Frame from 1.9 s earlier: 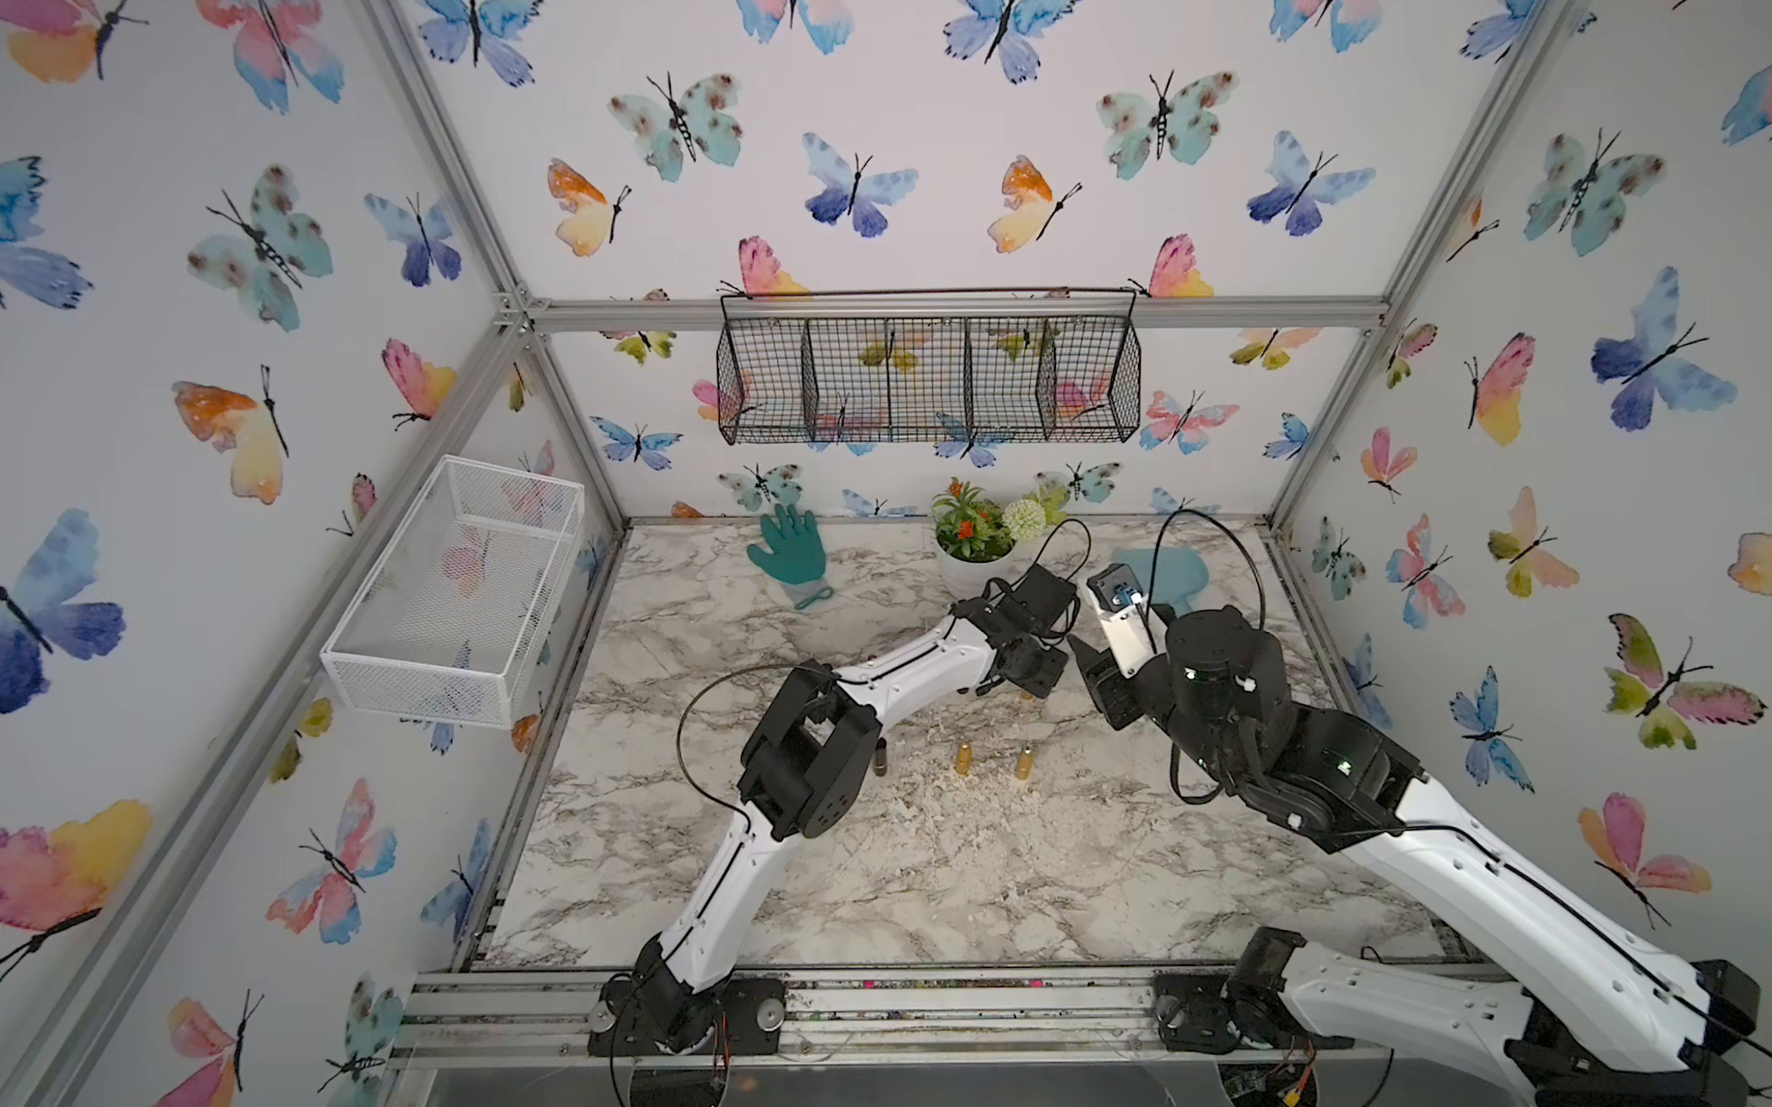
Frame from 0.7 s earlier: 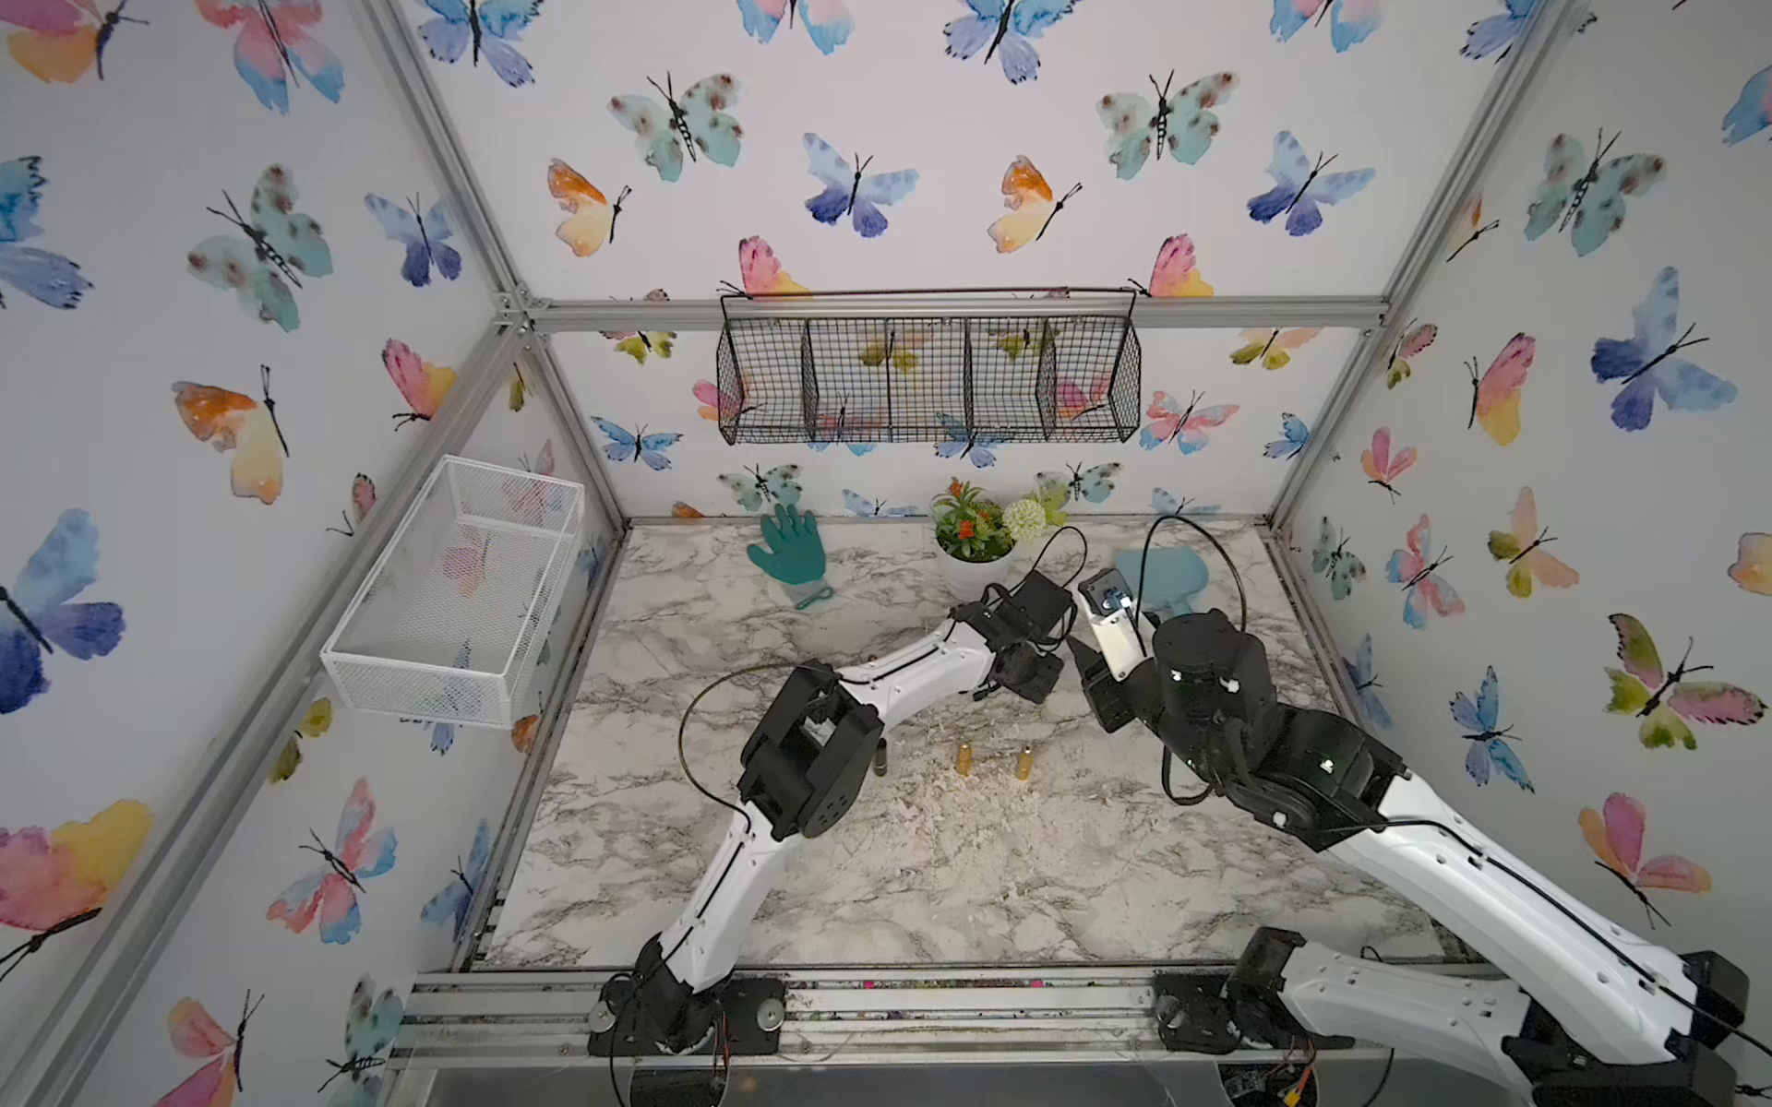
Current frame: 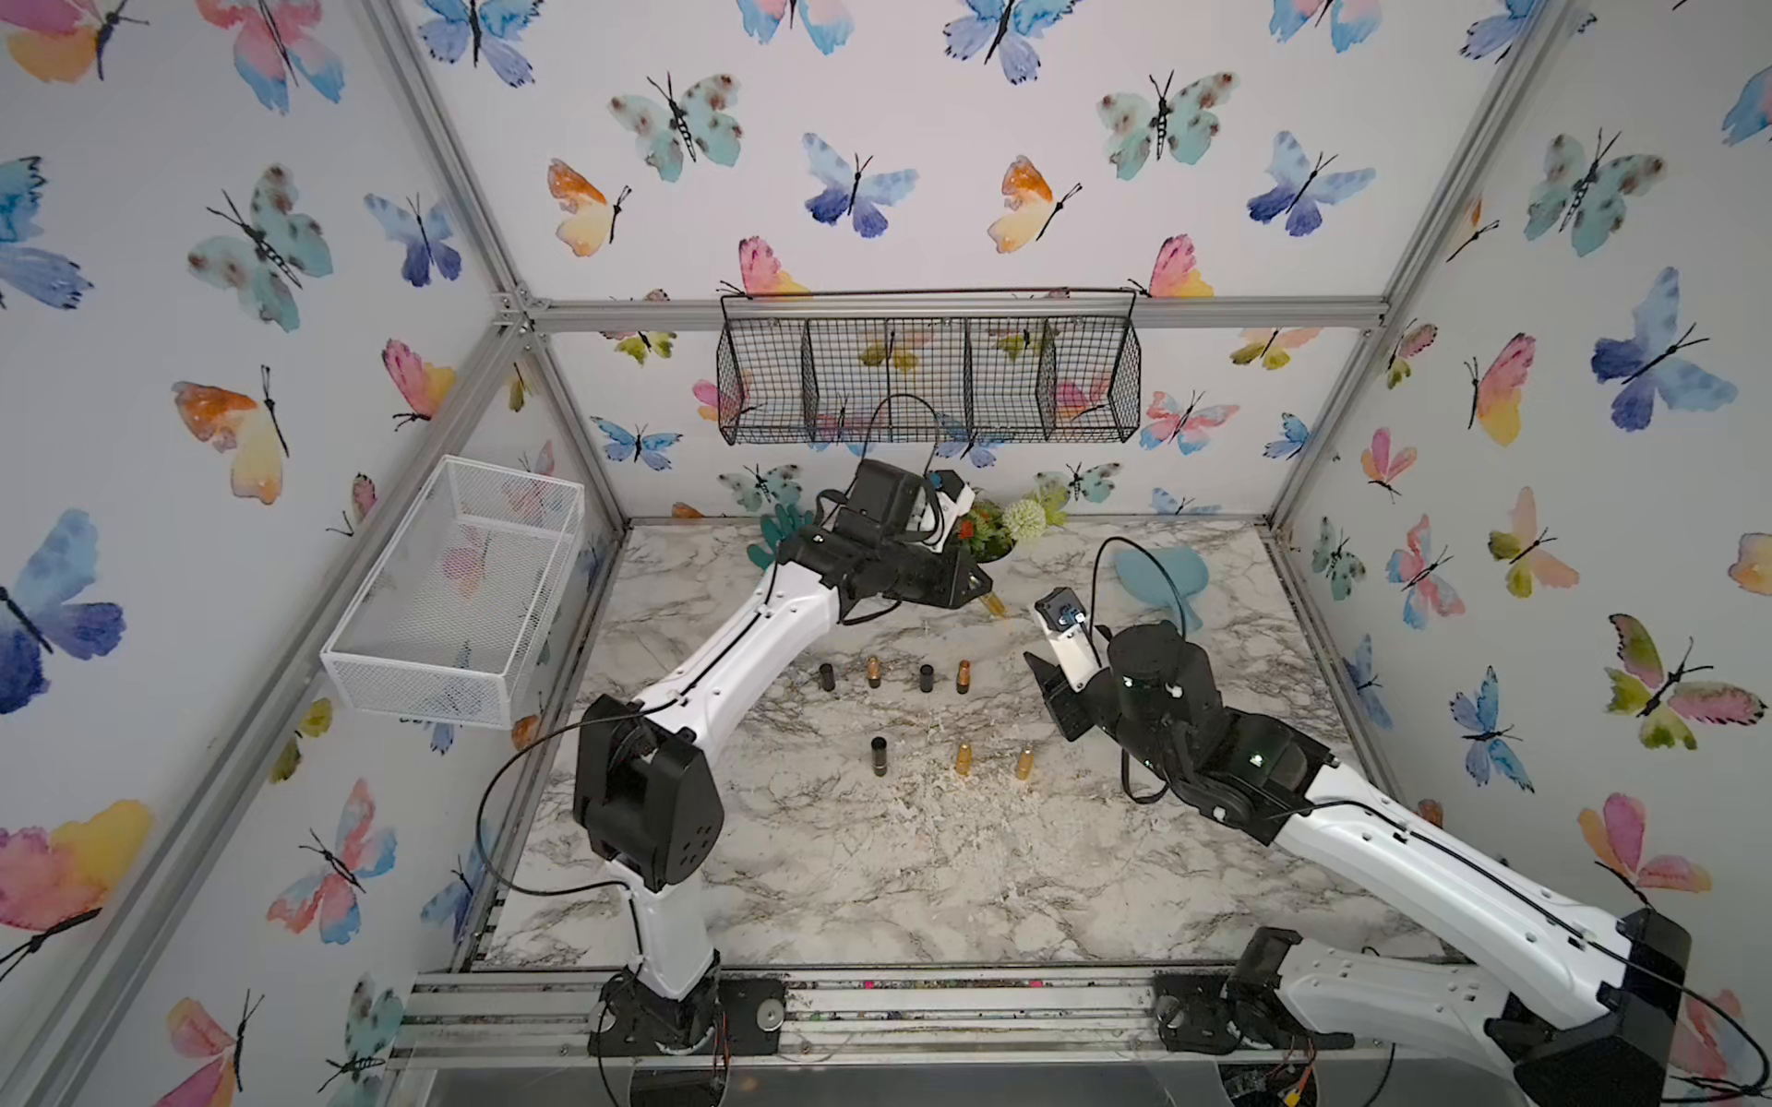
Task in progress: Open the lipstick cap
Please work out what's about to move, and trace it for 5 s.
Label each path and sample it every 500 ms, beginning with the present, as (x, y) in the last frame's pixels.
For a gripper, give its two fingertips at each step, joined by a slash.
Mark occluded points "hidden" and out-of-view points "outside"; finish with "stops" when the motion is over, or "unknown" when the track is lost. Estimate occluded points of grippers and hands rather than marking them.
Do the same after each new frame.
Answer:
gold lipstick cap: (988, 598) (966, 612) (944, 625) (939, 628) (944, 625) (929, 601) (916, 581) hidden hidden hidden hidden
gold lipstick body: (997, 609) (975, 623) (952, 637) (944, 639) (952, 637) (979, 630) (1018, 618) (1093, 591) stops
robot's left gripper: (979, 584)/(990, 586) (938, 606)/(946, 606) (933, 615)/(941, 615) (932, 622)/(940, 621) (934, 615)/(940, 614) (915, 592)/(921, 590) (936, 574)/(945, 573) (1028, 637)/(1039, 641) (1018, 663)/(1028, 667) (1011, 675)/(1023, 679) (1004, 671)/(1033, 684)
robot's right gripper: (1026, 656)/(1055, 634) (971, 649)/(1000, 621) (947, 651)/(970, 624) (944, 652)/(952, 642) (955, 650)/(963, 640) (978, 656)/(987, 646) (1026, 639)/(1037, 630) (1090, 619)/(1103, 610) stops

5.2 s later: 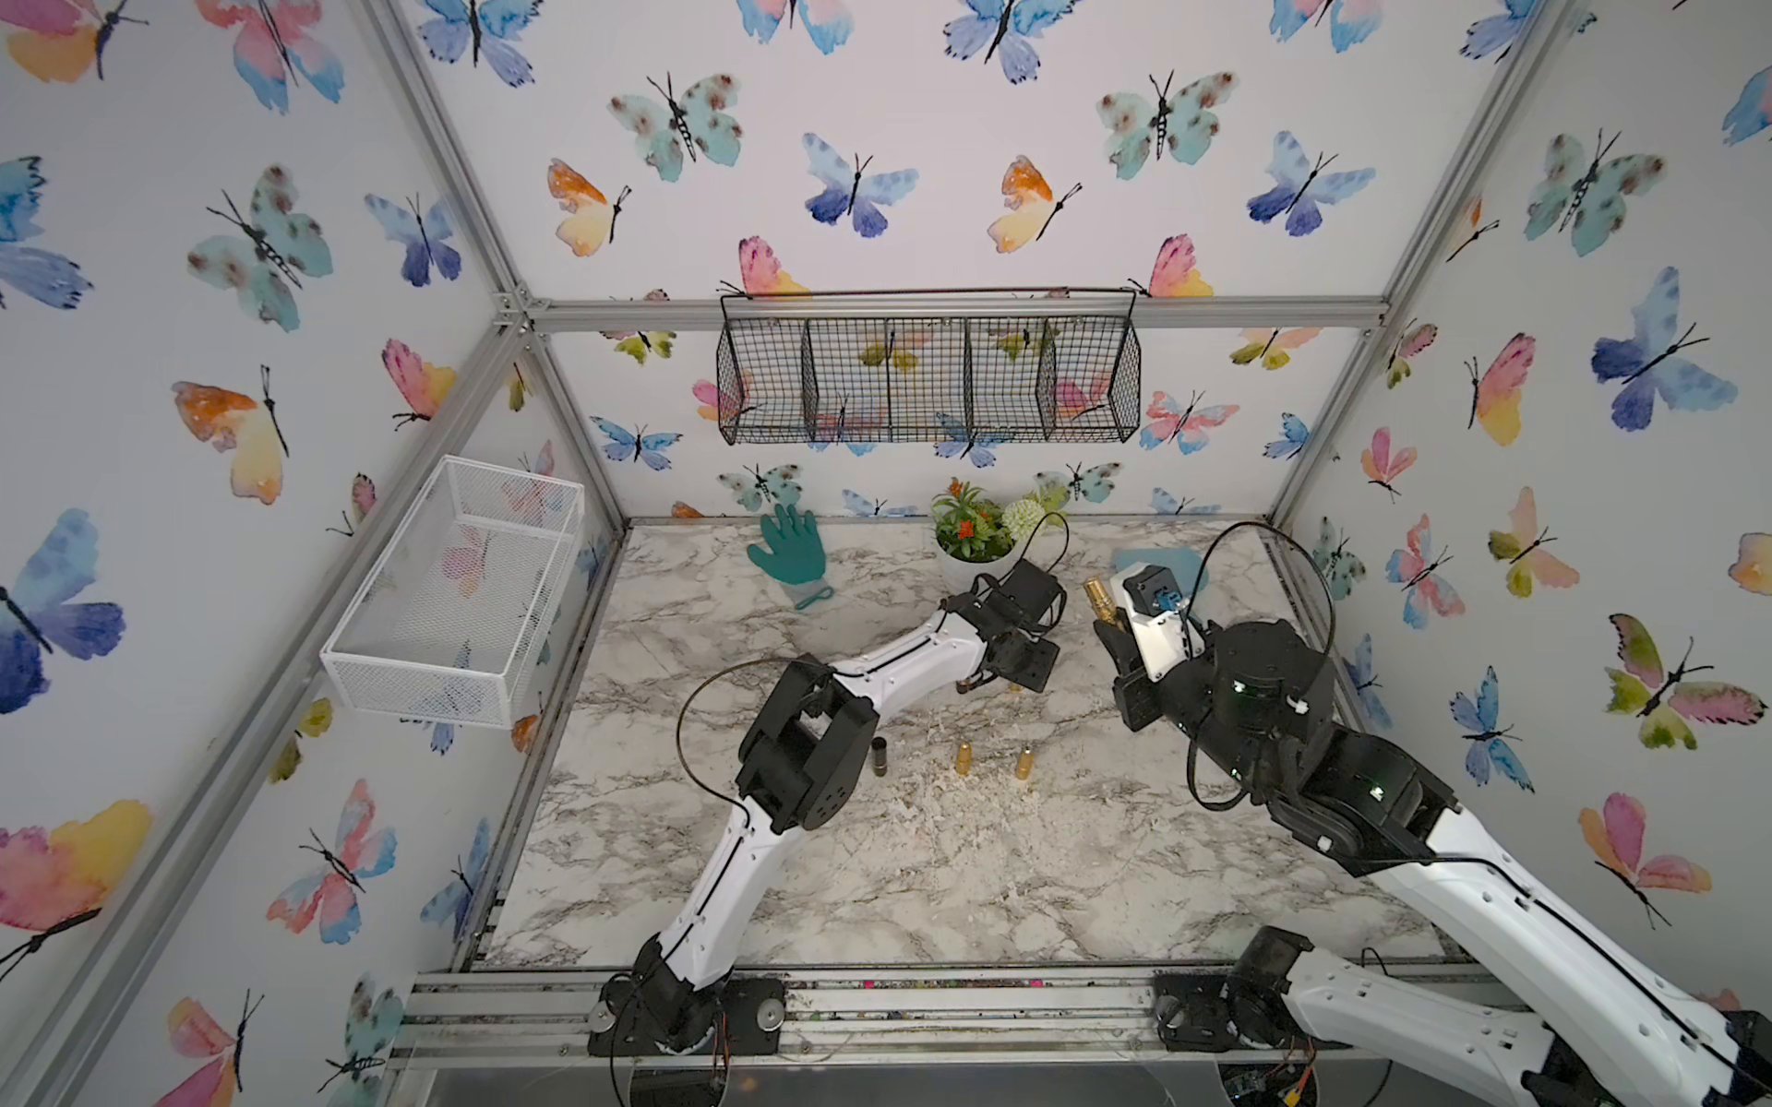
gold lipstick body: (1099, 601) (1055, 620) (1020, 632) (991, 642) (987, 642) (984, 642) (1003, 621) (1027, 595) hidden hidden hidden
robot's left gripper: (1011, 654)/(1044, 667) (958, 552)/(987, 546) (950, 606)/(971, 599) (955, 619)/(975, 613) (967, 629)/(983, 625) (972, 625)/(980, 623) (972, 623)/(977, 622) (1011, 571)/(1021, 574) (1058, 636)/(1068, 641) (1057, 656)/(1066, 662) (1052, 663)/(1067, 672)
robot's right gripper: (1098, 624)/(1111, 616) (1055, 644)/(1066, 636) (1013, 657)/(1023, 649) (992, 660)/(1001, 651) (983, 658)/(993, 649) (982, 659)/(991, 650) (976, 661)/(1004, 635) (1046, 621)/(1084, 596) (1102, 619)/(1146, 597) stops

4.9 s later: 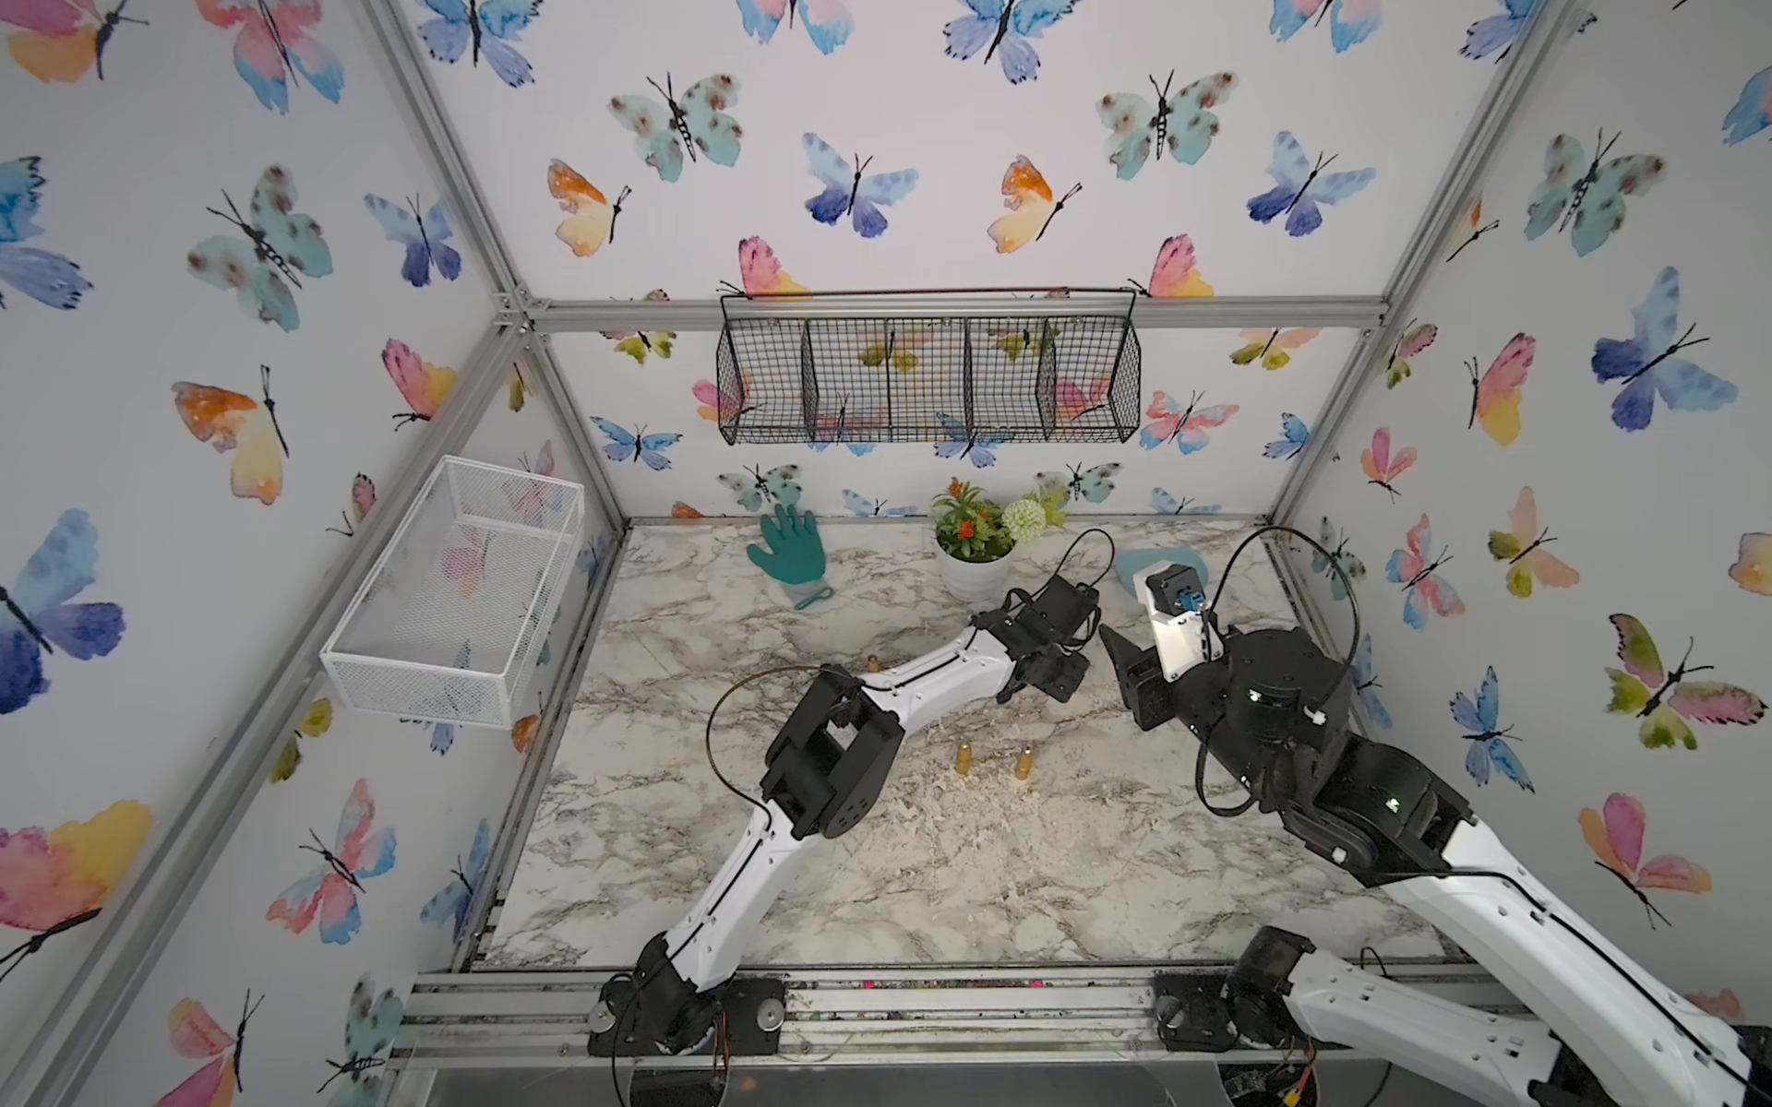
black lipstick cap: hidden hidden (878, 750) (878, 750) (878, 750) (878, 750) (882, 750) (885, 750) (873, 701) stops
black and bronze lipstick body: hidden hidden (881, 761) (881, 761) (881, 761) (881, 761) (883, 760) (886, 759) (882, 707) stops
robot's left gripper: (1055, 664)/(1065, 670) (1043, 658)/(1073, 677) (951, 596)/(997, 612) (855, 727)/(899, 741) (860, 735)/(887, 743) (876, 738)/(894, 743) (872, 744)/(893, 750) (876, 743)/(890, 747) (843, 679)/(855, 679) (852, 688)/(863, 686) (858, 689)/(868, 688)
robot's right gripper: (1101, 628)/(1145, 607) (1100, 628)/(1144, 607) (1049, 634)/(1087, 611) (975, 647)/(1008, 622) (970, 648)/(1002, 623) (971, 652)/(1002, 628) (971, 652)/(1003, 628) (973, 657)/(1004, 632) (929, 691)/(953, 660) (890, 719)/(908, 681) (881, 716)/(889, 695)

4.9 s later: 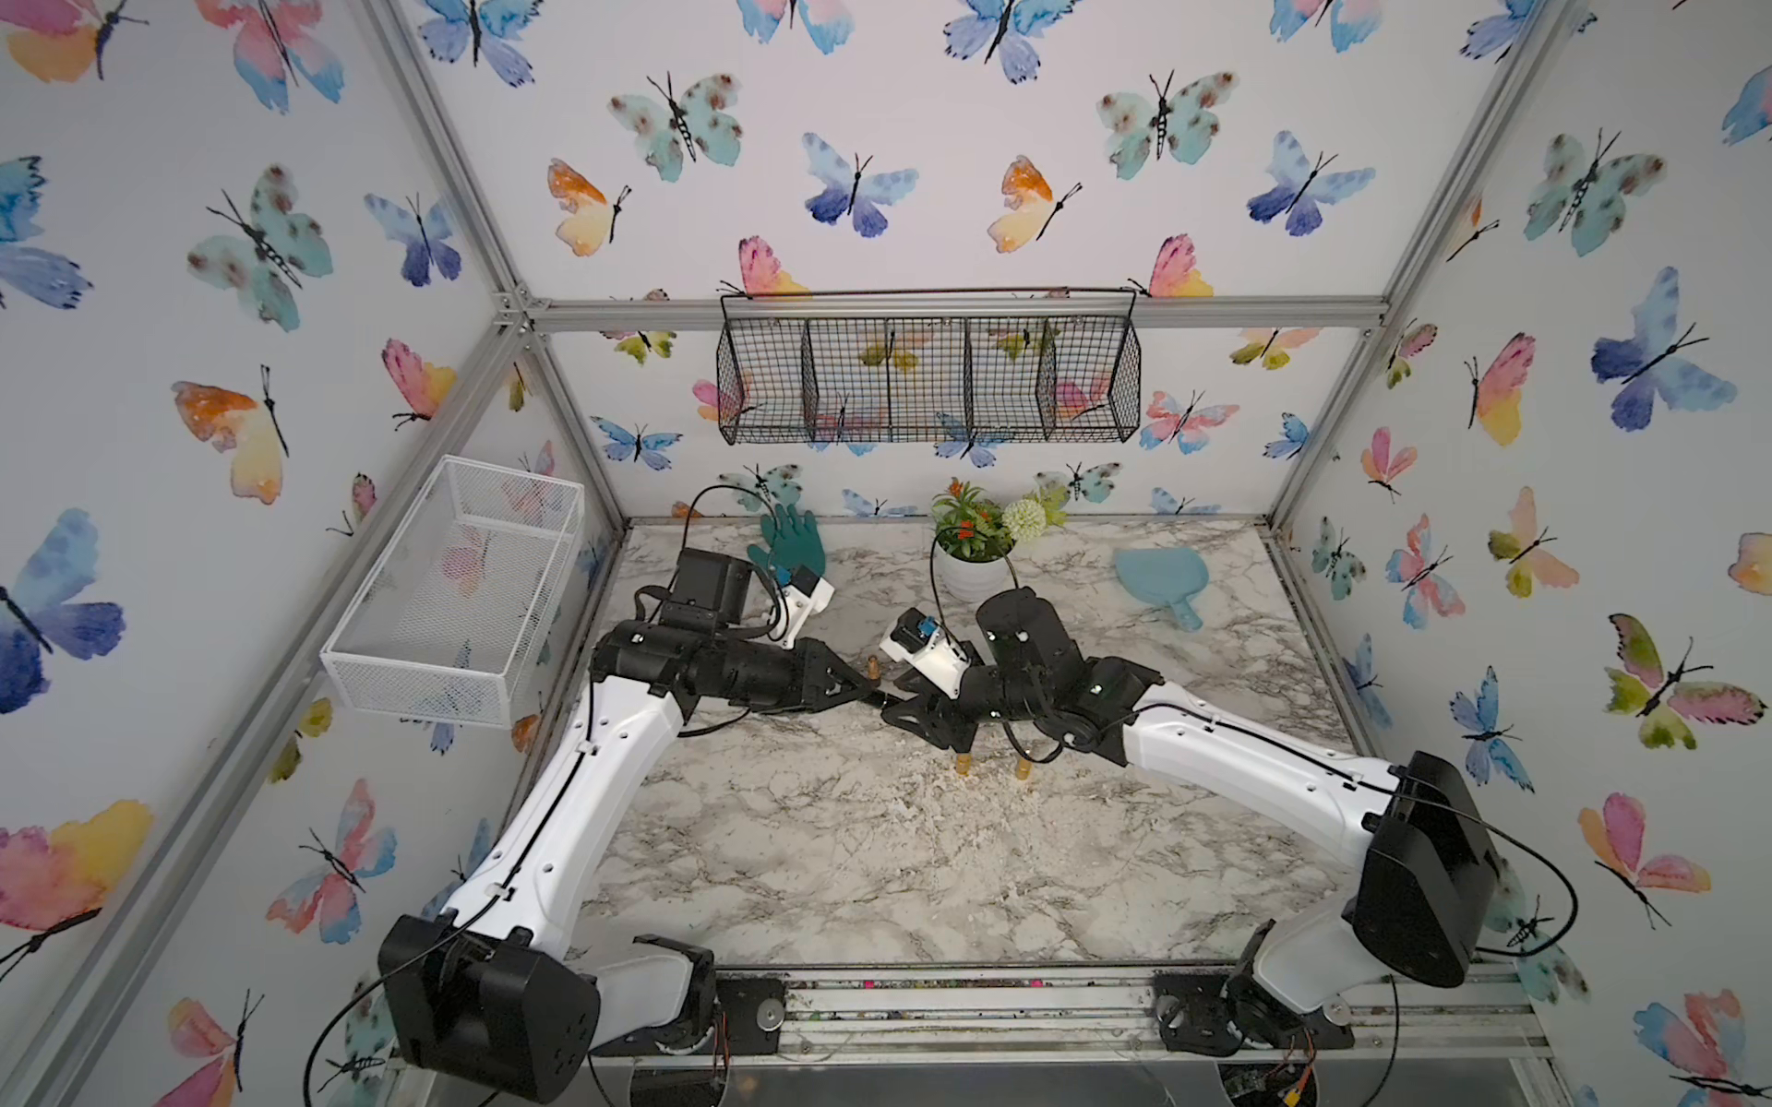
black lipstick cap: (872, 695) (868, 688) (863, 681) (861, 675) (835, 657) (821, 690) hidden hidden hidden (825, 756) (825, 756)
black and bronze lipstick body: (883, 700) (881, 696) (879, 691) (881, 687) (901, 692) (921, 690) (920, 680) (919, 676) stops
robot's left gripper: (858, 689)/(867, 688) (856, 684)/(866, 681) (847, 672)/(856, 668) (846, 665)/(854, 661) (815, 644)/(823, 638) (796, 673)/(806, 668) (808, 751)/(821, 749) (816, 752)/(830, 751) (810, 732)/(848, 730) (815, 652)/(852, 640) (858, 671)/(885, 659)
robot's right gripper: (883, 718)/(896, 689) (882, 716)/(887, 703) (883, 703)/(889, 690) (885, 696)/(891, 683) (910, 706)/(917, 694) (933, 707)/(940, 695) (929, 698)/(937, 686) (930, 697)/(937, 685) (930, 697)/(937, 685) (926, 693)/(933, 681) (914, 700)/(921, 688)

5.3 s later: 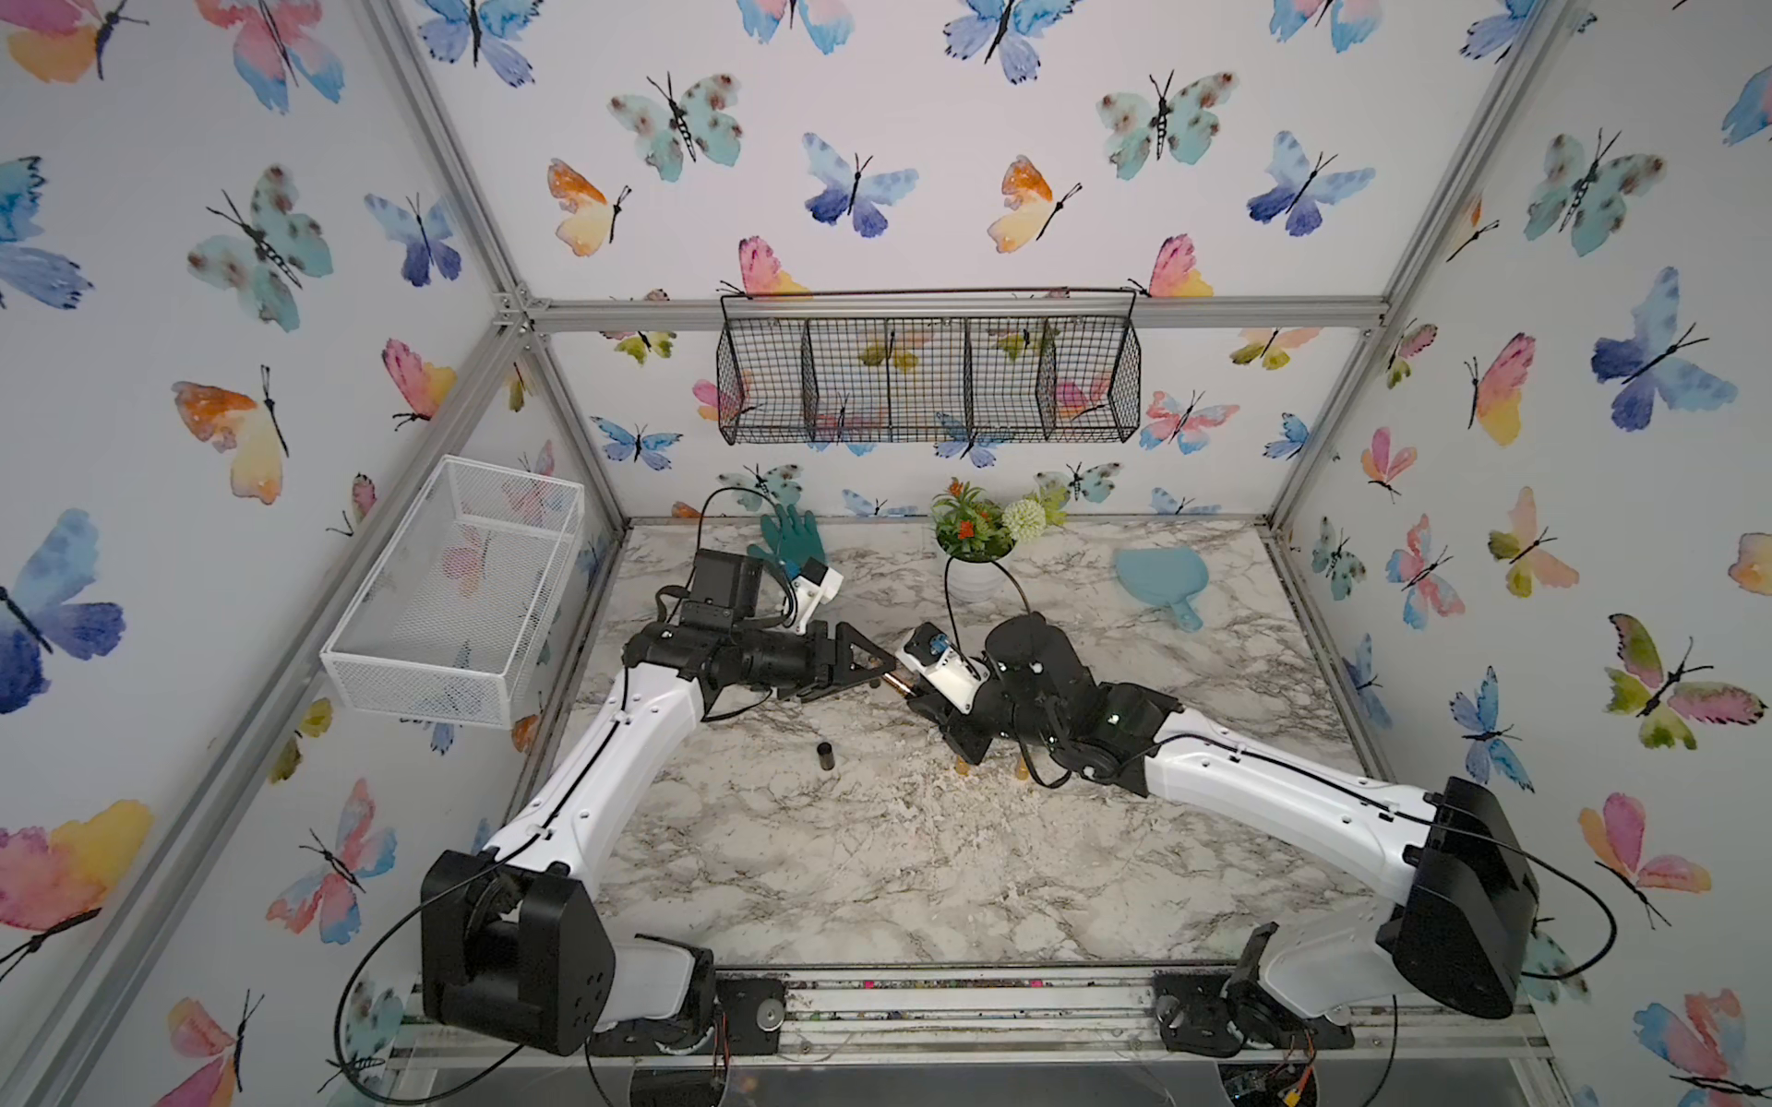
black and bronze lipstick body: (903, 689) (899, 687) (897, 686) hidden hidden hidden hidden (869, 750) stops
robot's left gripper: (871, 675)/(896, 664) (885, 675)/(897, 670) (889, 672)/(894, 670) (863, 678)/(872, 678) (862, 731)/(871, 732) (862, 737)/(874, 739) (854, 733)/(888, 739) (920, 674)/(965, 685) (950, 724)/(989, 742) (949, 742)/(974, 756) (958, 748)/(969, 754)
robot's right gripper: (909, 707)/(916, 695) (901, 706)/(908, 694) (898, 708)/(914, 682) (928, 681)/(953, 651) (934, 679)/(959, 650) (937, 682)/(962, 653) (940, 683)/(965, 655) (977, 657)/(1006, 628) (1005, 655)/(1038, 626) (1001, 662)/(1034, 634) (998, 666)/(1030, 638)

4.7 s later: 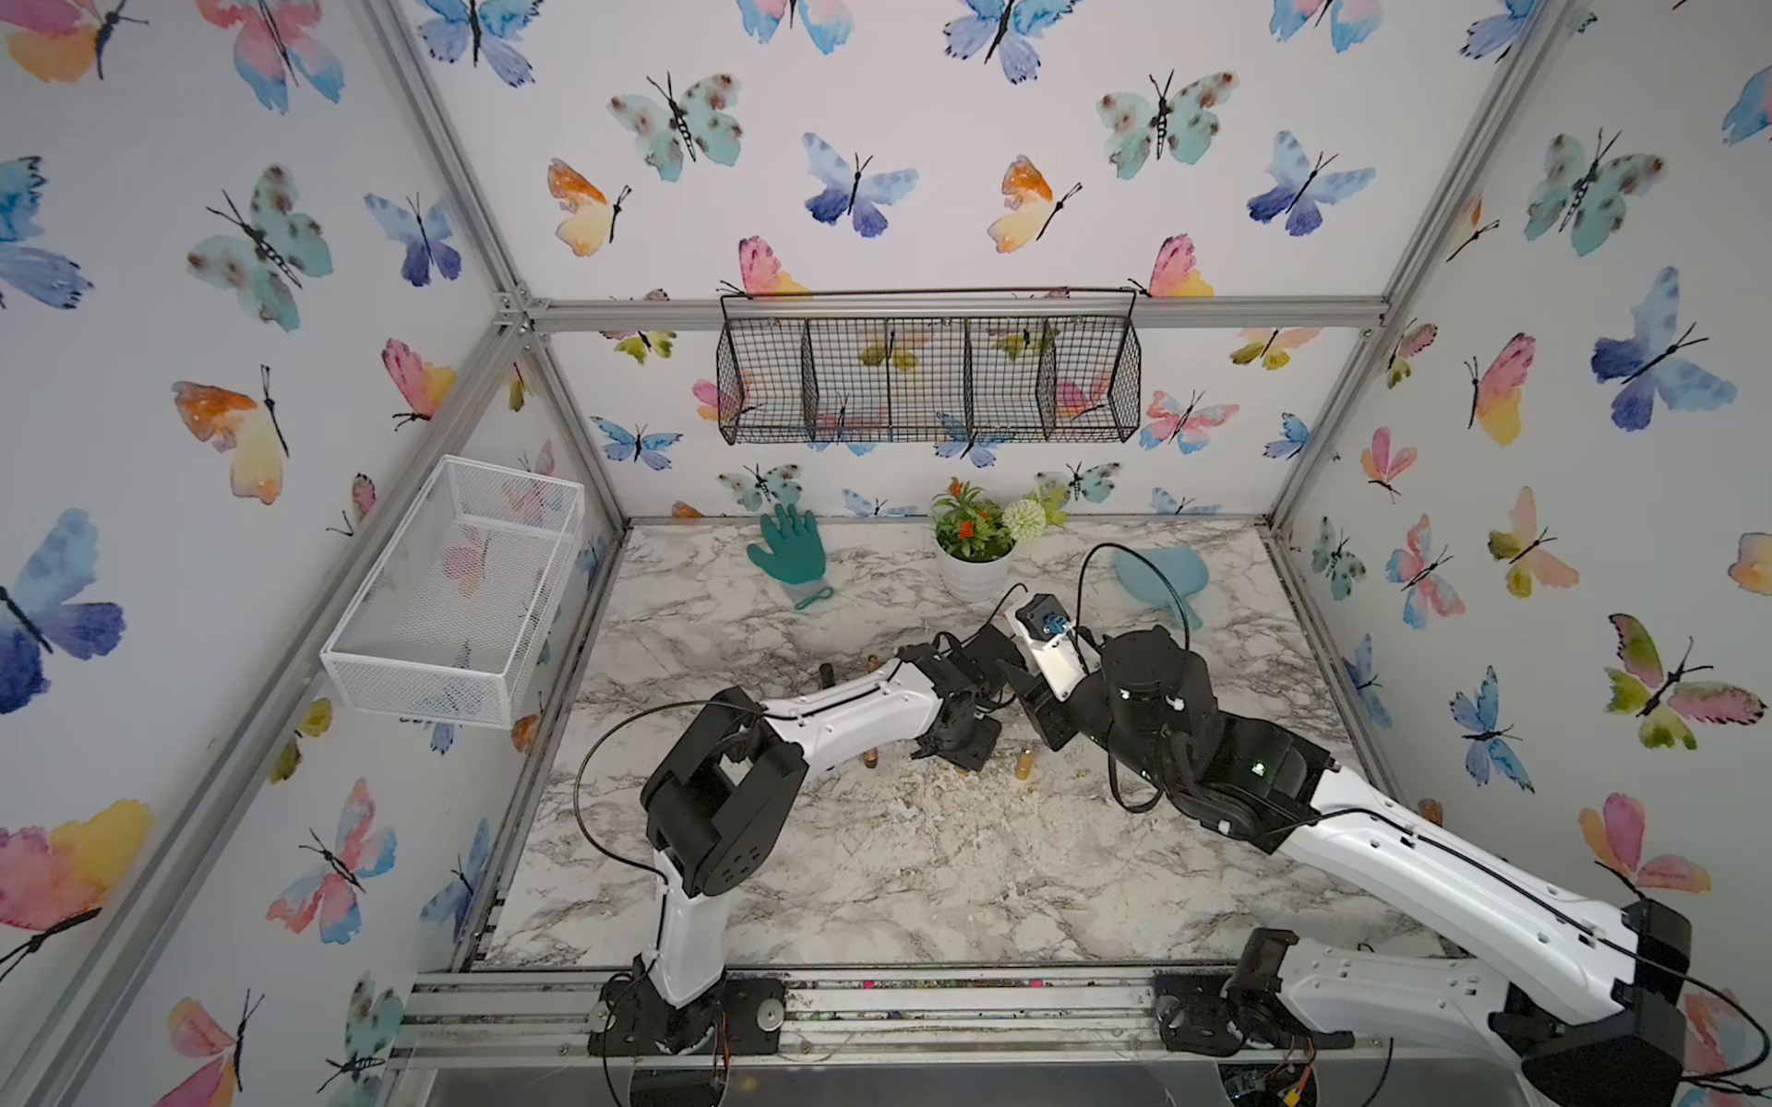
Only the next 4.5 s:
gold lipstick body: (963, 761) (960, 758) (914, 707) (908, 712) (906, 712) (910, 702) (947, 698) (969, 682) (989, 664) (991, 664)
robot's left gripper: (952, 745)/(971, 754) (956, 744)/(967, 748) (888, 677)/(897, 676) (893, 697)/(901, 695) (893, 694)/(901, 693) (892, 681)/(899, 679) (864, 662)/(872, 660) (922, 734)/(934, 736) (921, 752)/(932, 755) (909, 752)/(941, 762)
robot's right gripper: (998, 665)/(1030, 637) (997, 678)/(1028, 649) (937, 730)/(959, 696) (903, 721)/(924, 687) (900, 719)/(906, 709) (908, 710)/(914, 698) (949, 712)/(957, 701) (986, 674)/(995, 663) stops

